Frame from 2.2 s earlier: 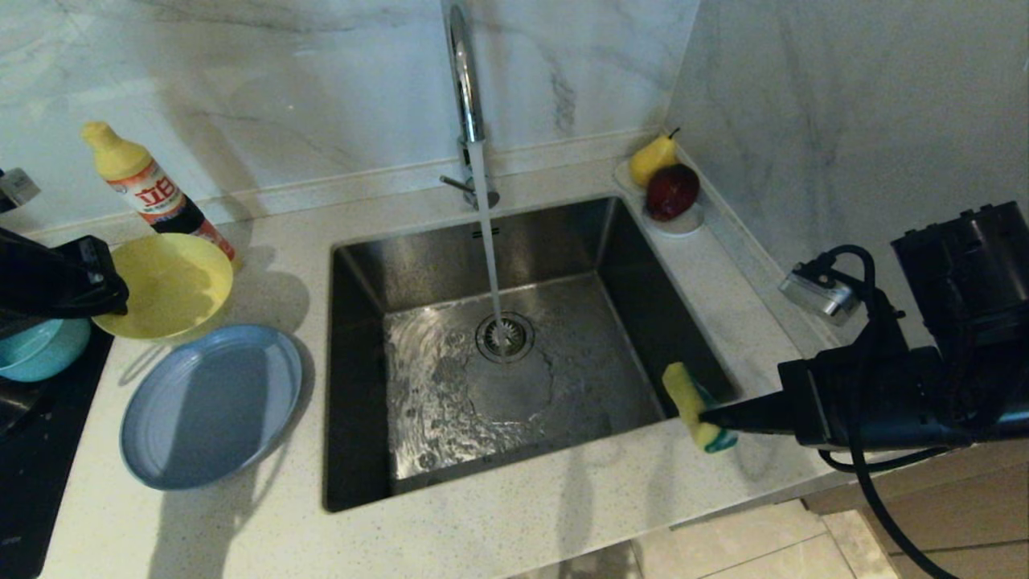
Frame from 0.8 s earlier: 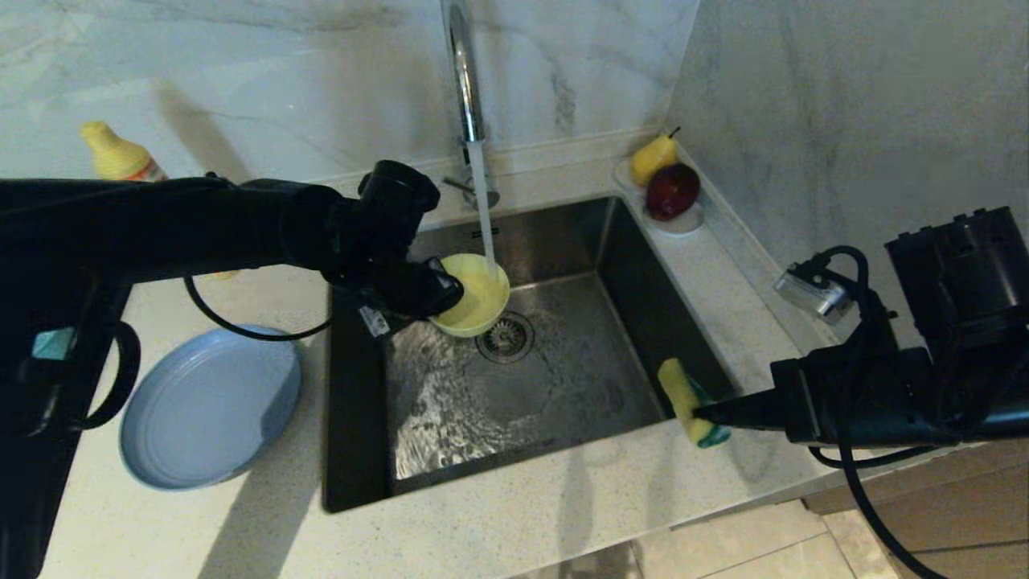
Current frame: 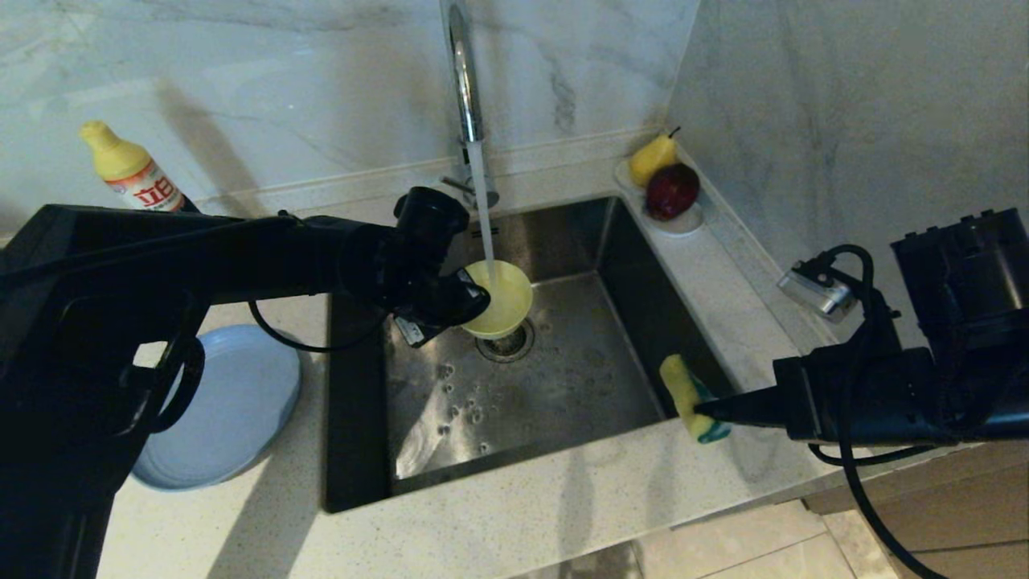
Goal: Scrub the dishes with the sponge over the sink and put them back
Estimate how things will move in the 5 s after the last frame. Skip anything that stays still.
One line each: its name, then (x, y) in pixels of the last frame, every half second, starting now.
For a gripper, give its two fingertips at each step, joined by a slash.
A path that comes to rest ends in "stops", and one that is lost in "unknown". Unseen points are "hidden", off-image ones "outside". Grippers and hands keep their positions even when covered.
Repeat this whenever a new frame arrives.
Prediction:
yellow bowl: (492, 301) (497, 299) (498, 298) (468, 298) (404, 235) (394, 201) (387, 169) (374, 171) (389, 231) (404, 286) (437, 290)
yellow and green sponge: (695, 399) (698, 395) (701, 391) (701, 393) (693, 397) (683, 397) (674, 389) (663, 384) (652, 360) (639, 338) (598, 344)
robot's left gripper: (457, 319)/(458, 319) (464, 320)/(465, 319) (462, 317)/(462, 317) (426, 317)/(427, 316) (360, 249)/(361, 249) (349, 201)/(351, 201) (342, 153)/(343, 153) (325, 155)/(326, 155) (354, 233)/(355, 233) (362, 298)/(363, 298) (403, 298)/(404, 297)
robot's right gripper: (694, 418)/(695, 419) (698, 418)/(699, 418) (701, 410)/(702, 410) (701, 411)/(702, 411) (694, 415)/(695, 415) (682, 413)/(683, 414) (671, 405)/(672, 406) (663, 403)/(664, 403) (662, 400)/(663, 400) (635, 350)/(636, 350) (570, 356)/(571, 356)

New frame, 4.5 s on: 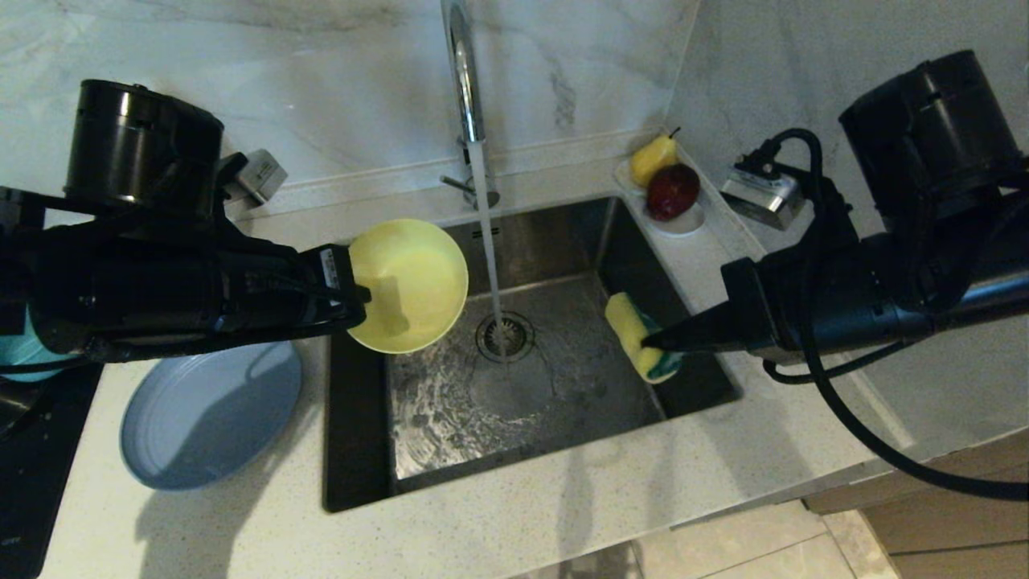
yellow bowl: (402, 286) (435, 290) (467, 293) (496, 297) (506, 305) (515, 313) (520, 315) (513, 323) (507, 330) (504, 307) (504, 287)
yellow and green sponge: (641, 338) (601, 343) (560, 349) (527, 352) (526, 344) (524, 337) (516, 330) (535, 303) (547, 291) (543, 306) (526, 327)
robot's left gripper: (362, 295)/(363, 295) (400, 300)/(401, 299) (426, 293)/(428, 293) (446, 306)/(447, 305) (447, 311)/(448, 310) (461, 316)/(462, 316) (465, 319)/(466, 319) (456, 328)/(458, 328) (452, 337)/(454, 337) (446, 304)/(447, 304) (449, 291)/(451, 291)
robot's right gripper: (639, 354)/(640, 354) (573, 352)/(574, 352) (528, 382)/(530, 382) (514, 366)/(515, 365) (521, 351)/(522, 351) (514, 354)/(516, 354) (504, 347)/(506, 348) (536, 304)/(537, 304) (554, 282)/(555, 282) (548, 312)/(549, 313) (516, 345)/(517, 345)

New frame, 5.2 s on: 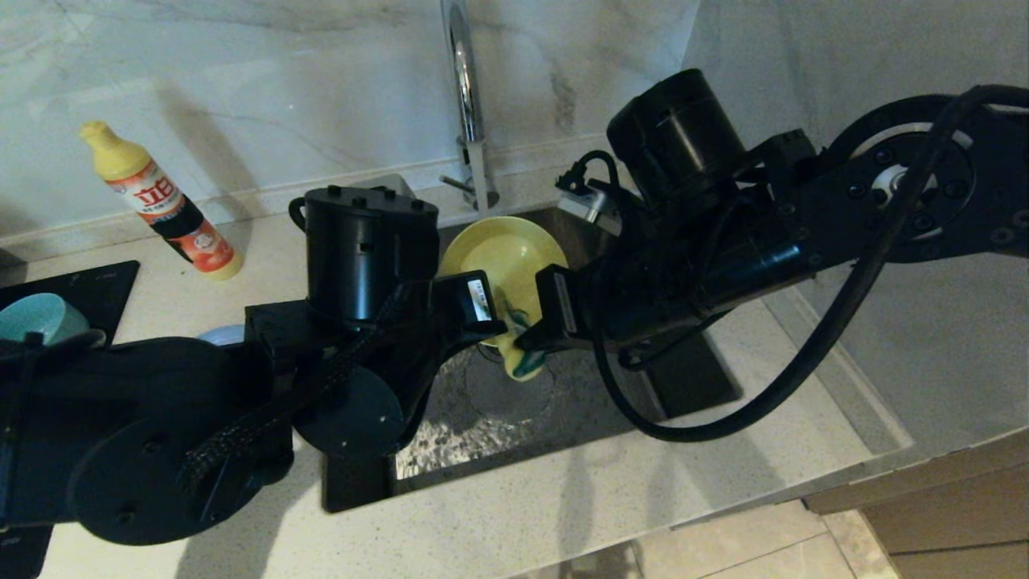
yellow bowl: (505, 281) (503, 278) (494, 282) (486, 288) (486, 303) (478, 297) (446, 298) (436, 329) (431, 354) (449, 305) (468, 294)
yellow and green sponge: (516, 336) (504, 348) (522, 318) (540, 288) (541, 287) (550, 276) (586, 253) (627, 268) (658, 315) (674, 302) (678, 296)
robot's left gripper: (449, 285)/(450, 285) (449, 283)/(450, 283) (436, 280)/(437, 280) (432, 292)/(433, 292) (432, 306)/(433, 306) (428, 300)/(430, 300) (392, 303)/(393, 303) (384, 326)/(386, 326) (383, 358)/(385, 358) (414, 298)/(415, 298) (436, 322)/(437, 322)
robot's right gripper: (504, 357)/(506, 357) (488, 369)/(490, 369) (531, 334)/(532, 334) (543, 300)/(544, 300) (539, 293)/(541, 293) (544, 283)/(545, 283) (579, 254)/(581, 254) (619, 273)/(621, 274) (654, 326)/(656, 327) (674, 305)/(675, 306) (682, 306)/(684, 307)

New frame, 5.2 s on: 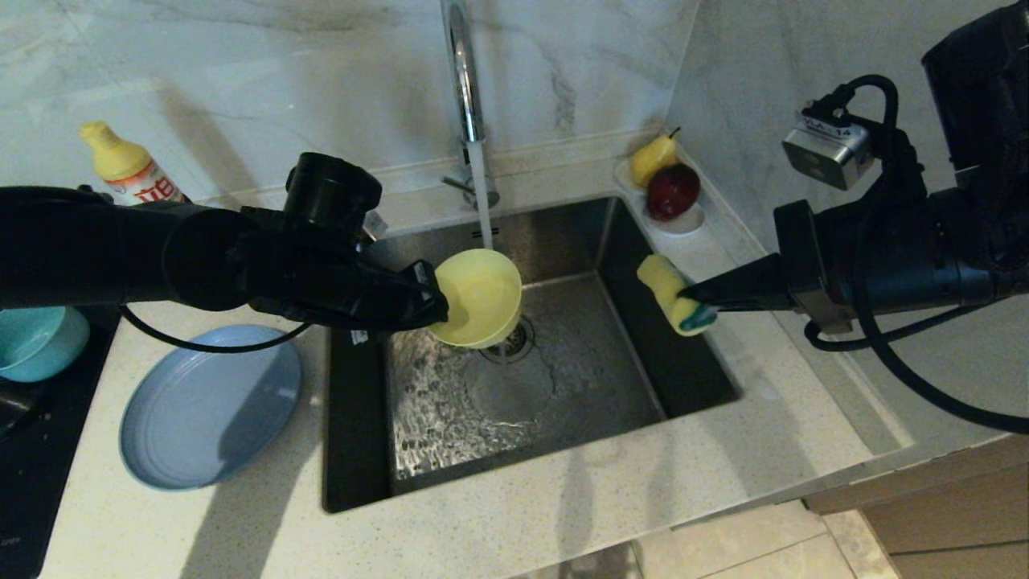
yellow bowl: (473, 299) (476, 294) (479, 288) (475, 293) (476, 296) (464, 292) (408, 251) (386, 209) (374, 187) (376, 196) (378, 227)
yellow and green sponge: (677, 296) (678, 300) (680, 304) (683, 311) (686, 314) (695, 316) (699, 325) (698, 324) (698, 324) (698, 328) (706, 343)
robot's left gripper: (439, 318)/(440, 318) (453, 310)/(454, 310) (449, 309)/(449, 309) (442, 313)/(443, 312) (446, 316)/(447, 316) (426, 309)/(427, 308) (362, 262)/(363, 262) (345, 221)/(346, 221) (316, 151)/(317, 151) (319, 172)/(320, 172) (331, 229)/(332, 229)
robot's right gripper: (676, 304)/(677, 304) (676, 306)/(677, 306) (678, 312)/(679, 313) (681, 321)/(682, 322) (685, 325)/(686, 325) (695, 325)/(696, 325) (700, 336)/(701, 337) (698, 334)/(699, 335) (697, 335)/(698, 336) (697, 336)/(699, 337) (708, 356)/(709, 356)

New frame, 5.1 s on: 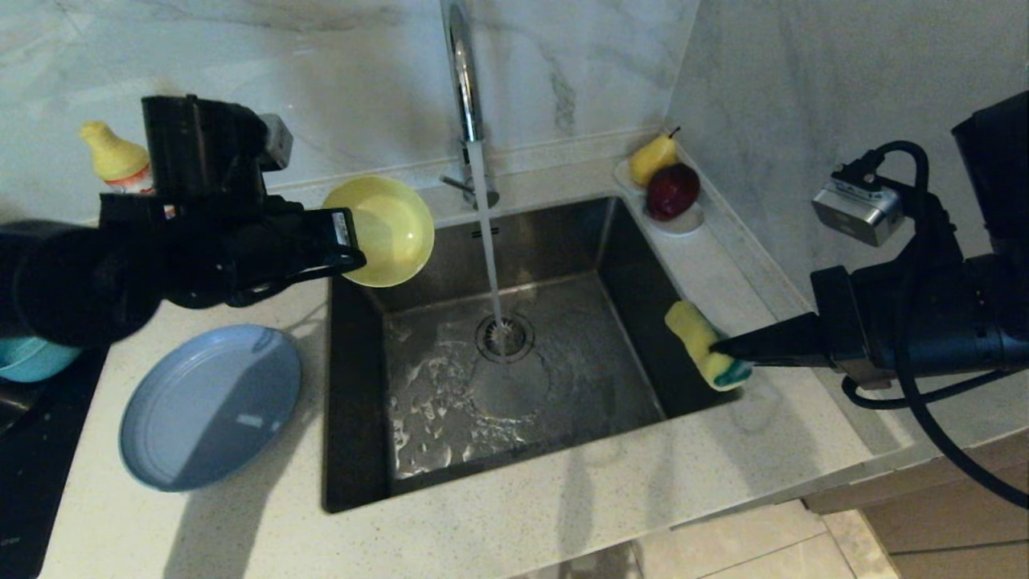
yellow bowl: (378, 232) (271, 256) (102, 292) (18, 338) (0, 389) (0, 413) (0, 417) (0, 425) (0, 434) stops
yellow and green sponge: (707, 346) (718, 362) (716, 379) (712, 385) (705, 388) stops
robot's left gripper: (331, 232)/(332, 231) (237, 284)/(238, 283) (40, 325)/(41, 324) outside outside outside outside outside outside outside outside
robot's right gripper: (710, 358)/(711, 359) (722, 377)/(723, 377) (720, 394)/(721, 394) (715, 399)/(716, 400) (705, 404)/(706, 404) (701, 402)/(702, 402) (703, 405)/(704, 405) (703, 400)/(704, 401) stops

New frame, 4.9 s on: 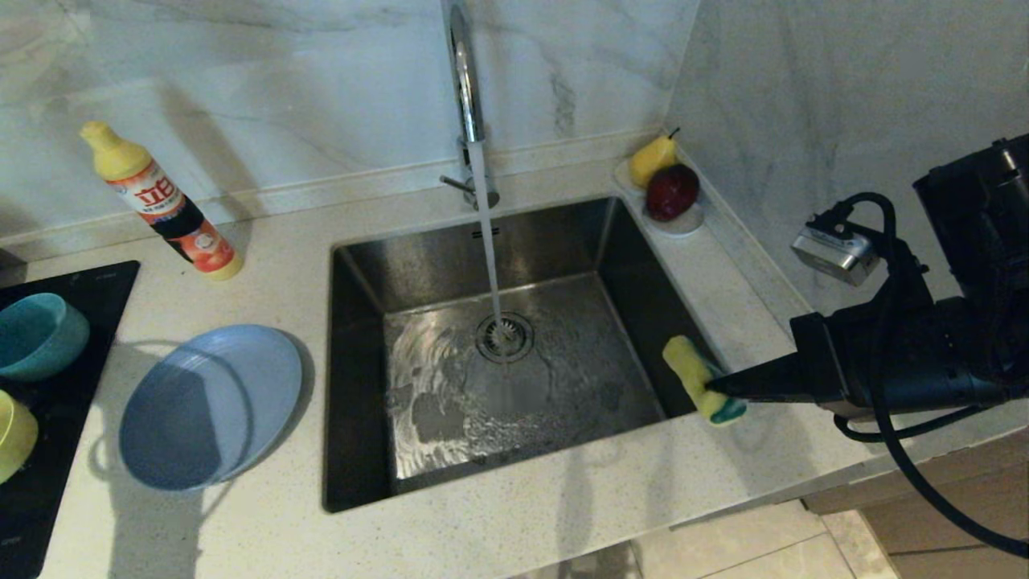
robot's left gripper: outside outside (39, 434)/(73, 416) (50, 475)/(123, 439) (65, 500)/(151, 457) (93, 499)/(177, 456) (112, 481)/(190, 431) (120, 456)/(191, 403) (132, 456)/(200, 404) (133, 459)/(201, 407) (104, 440)/(184, 391)
robot's right gripper: (705, 396)/(706, 397) (703, 397)/(704, 398) (701, 403)/(702, 404) (702, 406)/(703, 407) (705, 410)/(706, 410) (706, 416)/(707, 417) stops

